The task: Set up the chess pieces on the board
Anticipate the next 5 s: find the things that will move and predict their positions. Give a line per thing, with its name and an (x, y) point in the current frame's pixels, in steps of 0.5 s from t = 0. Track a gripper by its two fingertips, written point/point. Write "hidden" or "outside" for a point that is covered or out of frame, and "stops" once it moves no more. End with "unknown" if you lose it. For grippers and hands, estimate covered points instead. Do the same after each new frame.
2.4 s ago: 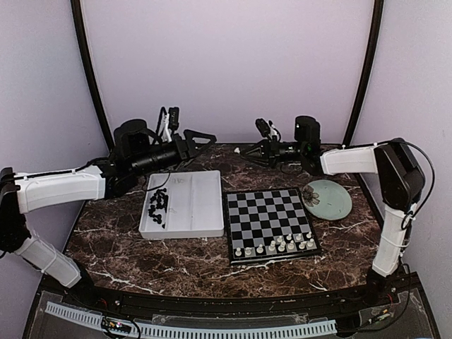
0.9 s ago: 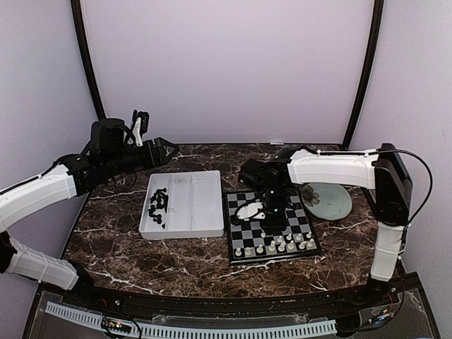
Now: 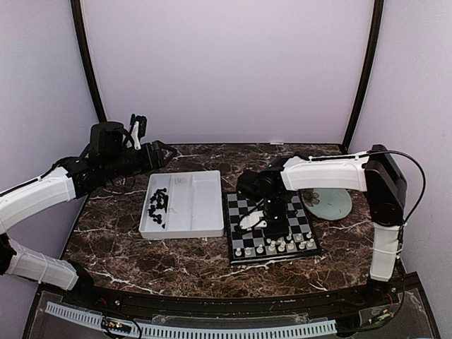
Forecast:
white chess pawn: (268, 240) (267, 241) hidden hidden hidden hidden (275, 222) (280, 221) (281, 220) (281, 220) (277, 222)
robot's left gripper: (161, 157)/(176, 151) (162, 158)/(177, 153) (162, 159)/(177, 153) (163, 159)/(177, 154) (164, 159)/(178, 154) (167, 160)/(181, 154) (170, 159)/(188, 155) (178, 163)/(193, 159) (181, 162)/(195, 159) stops
robot's right gripper: (275, 239)/(274, 237) (274, 240)/(274, 237) (273, 236)/(273, 233) (279, 229)/(278, 226) (278, 230)/(277, 222) (275, 231)/(275, 223) (280, 222)/(281, 213) (273, 223)/(275, 214) (289, 216)/(289, 207) (288, 215)/(287, 204) (283, 221)/(280, 210)

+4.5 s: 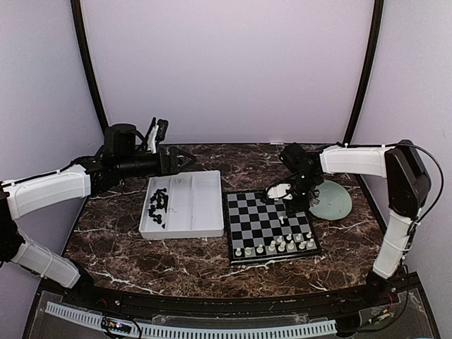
white chess pawn: (281, 220) (277, 222) (273, 222) hidden hidden hidden hidden (273, 170) stops
robot's left gripper: (182, 162)/(195, 159) (182, 162)/(195, 159) (182, 162)/(195, 159) (183, 162)/(196, 159) (183, 163)/(196, 160) (184, 162)/(196, 159) (197, 167)/(210, 168) (244, 171)/(254, 173) (263, 177)/(269, 175) (268, 175)/(272, 173) (270, 175)/(271, 175)
robot's right gripper: (288, 215)/(287, 204) (283, 221)/(280, 210) (279, 225)/(275, 214) (267, 226)/(263, 215) (268, 226)/(264, 215) (272, 225)/(270, 218) (274, 210)/(274, 207) (276, 176)/(276, 174) (274, 174)/(275, 173) (271, 177)/(272, 175) (272, 177)/(273, 176)

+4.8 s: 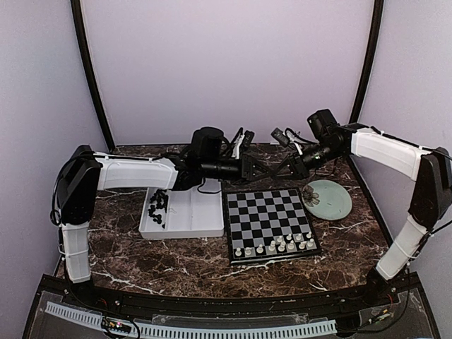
white chess pawn: (273, 172) (273, 172) (275, 184) (273, 225) (270, 236) (269, 239) stops
robot's left gripper: (270, 175)/(272, 174) (271, 174)/(273, 173) (270, 177)/(271, 177) (274, 221)/(275, 223) (269, 234)/(270, 236) (268, 237)/(269, 239) (268, 240)/(270, 243) (266, 236)/(270, 242) (251, 213)/(257, 222) (191, 199)/(196, 206) (178, 199)/(182, 207)
robot's right gripper: (271, 177)/(272, 175) (274, 179)/(276, 174) (301, 185)/(300, 182) (302, 189)/(305, 184) stops

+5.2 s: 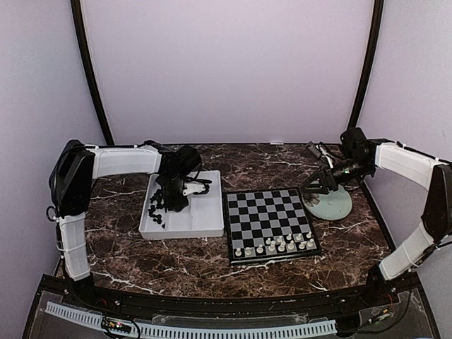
white chess pawn: hidden hidden (173, 210) hidden hidden (213, 186) (218, 183) (220, 180) (221, 180) (228, 186) (245, 206)
robot's left gripper: (175, 201)/(179, 210) (172, 204)/(174, 211) (174, 203)/(177, 209) (174, 212)/(177, 215) (178, 204)/(181, 206) (202, 181)/(204, 185) (218, 181)/(221, 185) (220, 181)/(222, 185) (219, 182)/(221, 186) (211, 177)/(220, 192) (172, 162)/(197, 183)
robot's right gripper: (302, 189)/(304, 185) (302, 189)/(304, 185) (301, 190)/(304, 185) (301, 190)/(304, 186) (300, 183)/(303, 180) (250, 169)/(250, 167) (225, 176)/(225, 178) (221, 176)/(221, 179) (220, 181)/(220, 182) (224, 185)/(225, 184) (250, 204)/(251, 202)

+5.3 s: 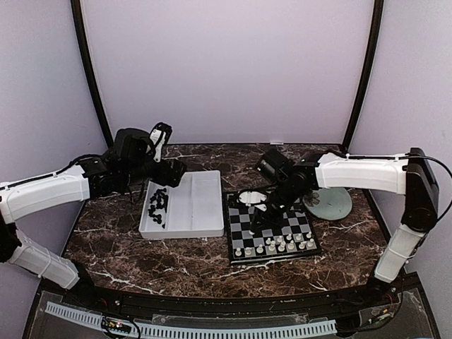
white chess pawn: (252, 232) (256, 236) (258, 240) stops
robot's left gripper: (161, 159)/(187, 168) (165, 164)/(191, 171) (166, 163)/(192, 170) (166, 163)/(192, 171) (165, 165)/(189, 172) (169, 176)/(182, 178) (177, 174)/(185, 177) (176, 177)/(183, 182) (180, 179)/(186, 184) (182, 181)/(187, 186) (179, 184)/(185, 189)
robot's right gripper: (253, 231)/(253, 228) (255, 236)/(255, 232) (257, 239)/(257, 236) (258, 241)/(258, 237) (259, 240)/(259, 234) (263, 208)/(264, 202) (275, 202)/(277, 196) (276, 204)/(278, 197) stops

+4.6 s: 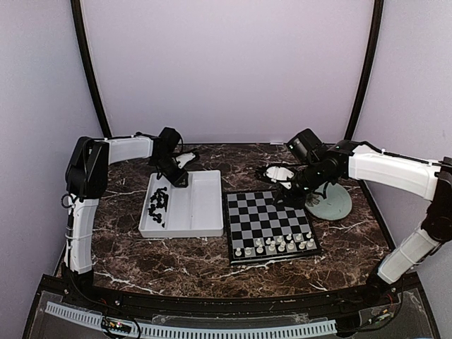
white chess pawn: hidden hidden hidden hidden hidden hidden (204, 172) (216, 173) (218, 175) (218, 175) (236, 193)
robot's left gripper: (182, 182)/(187, 186) (178, 182)/(185, 188) (183, 180)/(189, 185) (186, 184)/(191, 188) (188, 185)/(191, 187) (182, 186)/(185, 187) (201, 175)/(203, 178) (211, 176)/(213, 179) (215, 177)/(217, 180) (216, 177)/(219, 182) (205, 166)/(213, 179)
robot's right gripper: (275, 205)/(276, 198) (273, 207)/(275, 201) (273, 207)/(275, 201) (273, 207)/(275, 201) (273, 208)/(275, 201) (267, 202)/(269, 196) (228, 176)/(230, 173) (221, 179)/(221, 182) (220, 176)/(219, 179) (221, 178)/(221, 179) (233, 184)/(233, 183)

